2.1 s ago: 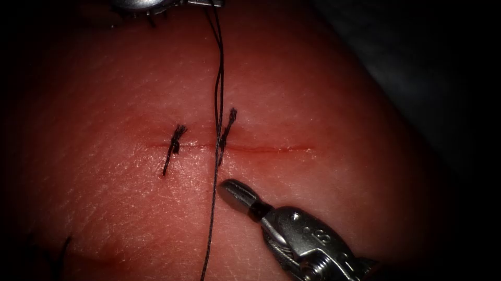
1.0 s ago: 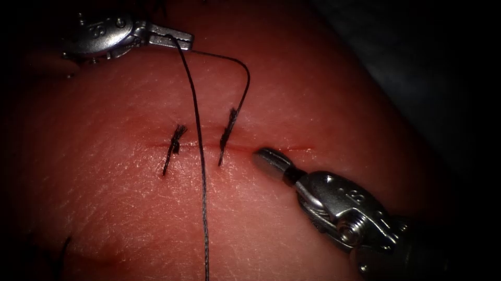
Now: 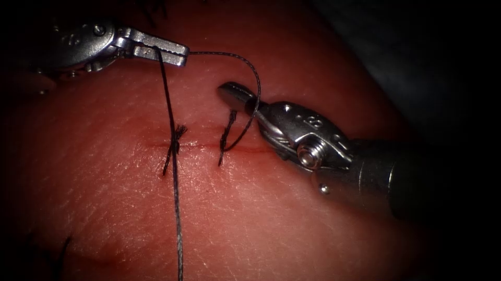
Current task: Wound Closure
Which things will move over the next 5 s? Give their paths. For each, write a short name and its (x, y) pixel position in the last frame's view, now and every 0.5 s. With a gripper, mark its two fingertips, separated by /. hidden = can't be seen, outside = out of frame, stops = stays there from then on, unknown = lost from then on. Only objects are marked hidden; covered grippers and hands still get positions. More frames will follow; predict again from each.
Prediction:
black suture thread: (195, 123) (205, 126) (212, 141) (214, 149) (214, 157) (213, 166) (213, 175) (216, 181) (222, 182) (224, 181) (225, 180)
left gripper: (188, 50)/(185, 63) (197, 59)/(194, 73) (202, 83)/(199, 95) (206, 101)/(201, 113) (208, 123)/(203, 135) (209, 141)/(205, 153) (211, 154)/(206, 166) (216, 165)/(212, 177) (225, 167)/(220, 179) stops
right gripper: (218, 90)/(223, 84) (207, 94)/(212, 88) (200, 104)/(205, 97) (196, 105)/(200, 99) (194, 99)/(199, 93) (191, 99)/(210, 88) (191, 111)/(231, 91) (200, 114)/(239, 98) (208, 110)/(246, 98) (209, 109)/(238, 101) (206, 111)/(222, 105)

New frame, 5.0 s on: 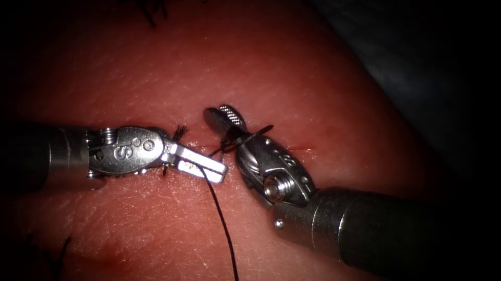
black suture thread: (225, 180) (222, 178) (221, 132) (245, 122) (246, 126) (247, 126) (247, 126) (246, 133) (239, 130) (222, 119) (219, 117)
left gripper: (225, 168)/(221, 180) (220, 155)/(215, 168) (222, 37)/(218, 48) (257, 16)/(254, 25) (256, 25)/(253, 34) (258, 22)/(256, 31) (262, 23)/(261, 31) (262, 33)/(260, 40) (261, 32)/(258, 40) outside outside
right gripper: (206, 111)/(222, 105) (210, 116)/(217, 112) (213, 118)/(220, 115) (218, 110)/(225, 107) (221, 110)/(229, 107) (221, 111)/(229, 108) (224, 109)/(232, 107) (223, 114)/(232, 111) (219, 128)/(227, 125) (205, 190)/(213, 187) (203, 198)/(211, 195)

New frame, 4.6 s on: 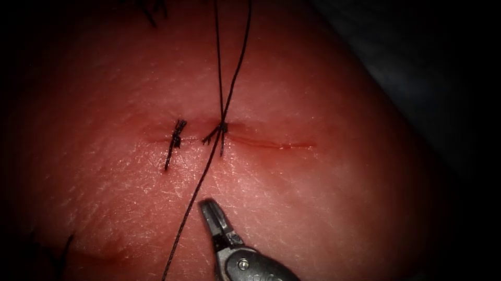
black suture thread: (218, 117) (220, 117) (227, 117) (244, 121) (249, 123) (249, 123) (247, 123) (244, 123) (241, 122) (238, 122) (235, 121)
right gripper: (203, 202)/(211, 199) (203, 197)/(211, 194) (196, 194)/(217, 182) (181, 177)/(226, 145) (186, 148)/(214, 127) (192, 143)/(207, 130) (195, 153)/(206, 143) (198, 163)/(205, 156) (196, 174)/(209, 161) (193, 186)/(215, 161) (189, 197)/(222, 160)

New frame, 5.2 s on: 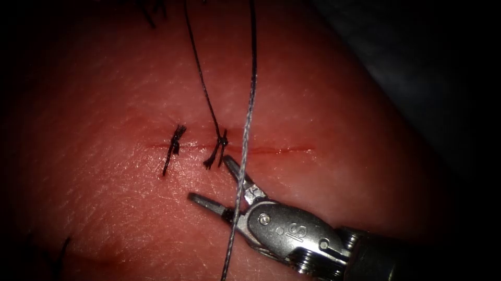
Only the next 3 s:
black suture thread: (230, 121) (229, 121) (236, 121) (243, 121) (250, 121) (257, 121) (261, 121)
right gripper: (189, 196)/(225, 157) (194, 176)/(233, 139) (199, 145)/(240, 116) (195, 127)/(236, 99) (185, 115)/(227, 87) (176, 101)/(217, 76) (166, 93)/(207, 66)

